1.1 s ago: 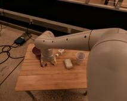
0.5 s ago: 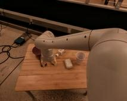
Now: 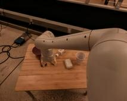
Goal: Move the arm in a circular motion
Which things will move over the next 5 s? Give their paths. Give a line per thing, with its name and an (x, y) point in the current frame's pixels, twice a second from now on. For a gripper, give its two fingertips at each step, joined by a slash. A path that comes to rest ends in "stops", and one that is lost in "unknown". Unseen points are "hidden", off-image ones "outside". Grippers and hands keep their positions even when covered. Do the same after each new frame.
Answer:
robot's right gripper: (44, 66)/(57, 65) (44, 66)/(57, 65) (44, 66)/(57, 65) (44, 66)/(57, 65) (44, 66)/(57, 65) (48, 64)/(60, 63) (53, 57)/(65, 56) (50, 54)/(60, 52) (41, 56)/(52, 53) (40, 60)/(51, 57) (45, 57)/(56, 55)

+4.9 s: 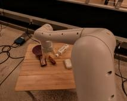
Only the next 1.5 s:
robot's right gripper: (44, 58)/(56, 56) (46, 55)/(57, 53) (40, 53)/(51, 50) (36, 55)/(47, 51)

